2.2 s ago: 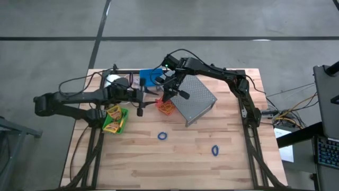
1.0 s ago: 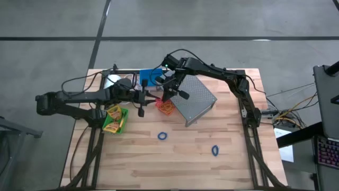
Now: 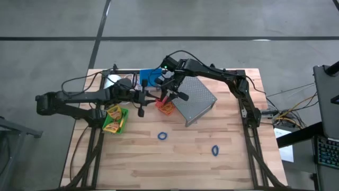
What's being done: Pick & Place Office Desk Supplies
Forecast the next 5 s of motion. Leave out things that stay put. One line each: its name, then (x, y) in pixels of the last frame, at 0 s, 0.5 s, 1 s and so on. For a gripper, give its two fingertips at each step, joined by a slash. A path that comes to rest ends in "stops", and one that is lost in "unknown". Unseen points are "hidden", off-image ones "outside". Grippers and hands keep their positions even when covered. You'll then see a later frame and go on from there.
pink hair tie: (159, 101) (159, 100) (151, 82) (146, 66) (151, 61) (152, 68) (152, 72) (151, 72) (151, 73) hidden hidden
robot's left gripper: (160, 99)/(159, 101) (160, 98)/(159, 100) (150, 80)/(151, 81) (145, 66)/(145, 68) (149, 63)/(149, 65) (150, 70)/(150, 71) (150, 77)/(150, 78) (152, 78)/(153, 78) (148, 71)/(148, 72) (145, 79)/(146, 80) (146, 78)/(147, 80)
robot's right gripper: (164, 105)/(160, 103) (164, 104)/(160, 101) (166, 94)/(163, 91) (169, 95)/(167, 93) (172, 96)/(170, 95) (176, 95)/(174, 94) stops

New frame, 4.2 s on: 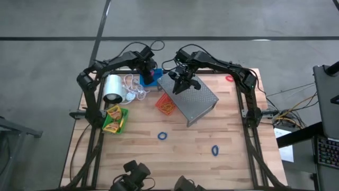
robot's left gripper: (147, 74)/(148, 75) (146, 79)/(147, 80) (146, 77)/(147, 80) (147, 75)/(148, 78) (145, 56)/(147, 60) (147, 57)/(149, 61) (152, 81)/(152, 85) (150, 85)/(151, 89) stops
robot's right gripper: (175, 94)/(173, 93) (175, 94)/(173, 93) (175, 94)/(173, 93) (175, 94)/(173, 93) (175, 94)/(173, 93) (172, 85)/(171, 85) (185, 109)/(184, 108) (176, 121)/(175, 120) (171, 129)/(170, 128) (170, 131)/(170, 130) (168, 131)/(167, 129)

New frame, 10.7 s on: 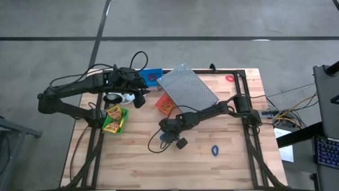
blue hair tie: (164, 137) (164, 130) (165, 123) (167, 105) (170, 98) (169, 101) (166, 105) (162, 108) stops
robot's left gripper: (148, 87)/(150, 91) (148, 87)/(150, 91) (148, 87)/(150, 91) (148, 87)/(150, 91) (151, 85)/(152, 89) (155, 92)/(156, 96) (158, 91)/(158, 94) (162, 97)/(161, 99) (162, 98)/(161, 100) (162, 101)/(161, 103) (163, 100)/(162, 102)
robot's right gripper: (167, 139)/(166, 139) (166, 137)/(166, 137) (167, 121)/(167, 121) (170, 107)/(170, 107) (173, 98)/(173, 97) (172, 104)/(171, 103) (167, 109)/(167, 109) (165, 110)/(164, 110) (165, 110)/(164, 110) (163, 106)/(163, 106) (163, 105)/(163, 105)

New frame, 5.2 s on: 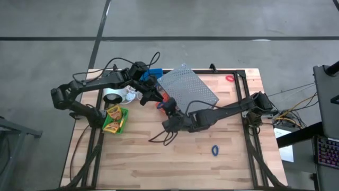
blue hair tie: (161, 105) (160, 107) (160, 107) (158, 107) (159, 106) (159, 106) (159, 107) (158, 107) (158, 98) (155, 84) (149, 71)
robot's left gripper: (163, 99)/(162, 102) (162, 102)/(160, 105) (161, 104)/(159, 106) (161, 104)/(159, 106) (160, 104)/(159, 106) (160, 105)/(160, 105) (160, 105)/(160, 105) (160, 105)/(160, 105) (160, 97)/(160, 98) (148, 74)/(148, 74) (147, 68)/(148, 69)
robot's right gripper: (163, 106)/(163, 106) (163, 108)/(163, 108) (163, 109)/(163, 109) (162, 107)/(161, 107) (162, 107)/(162, 106) (162, 107)/(162, 106) (162, 107)/(162, 106) (162, 108)/(161, 105) (165, 106)/(165, 104) (172, 106)/(171, 104) (172, 105)/(172, 103)

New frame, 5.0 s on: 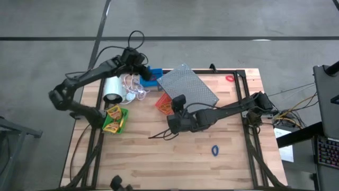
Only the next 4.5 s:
blue hair tie: (149, 71) (151, 75) (152, 76) stops
robot's left gripper: (147, 68)/(148, 69) (150, 69)/(151, 70) (151, 71)/(152, 72) (150, 71)/(152, 73) (150, 70)/(152, 71) (148, 61)/(150, 63) (143, 79)/(144, 83) (144, 95)/(145, 99) (147, 103)/(146, 107) (146, 105)/(145, 109)
robot's right gripper: (172, 105)/(172, 103) (174, 104)/(173, 102) (175, 104)/(175, 101) (175, 104)/(175, 101) (175, 103)/(175, 101) (177, 103)/(177, 101) (200, 89)/(201, 87) (206, 84)/(207, 82) (225, 76)/(227, 75) (228, 72)/(231, 72)

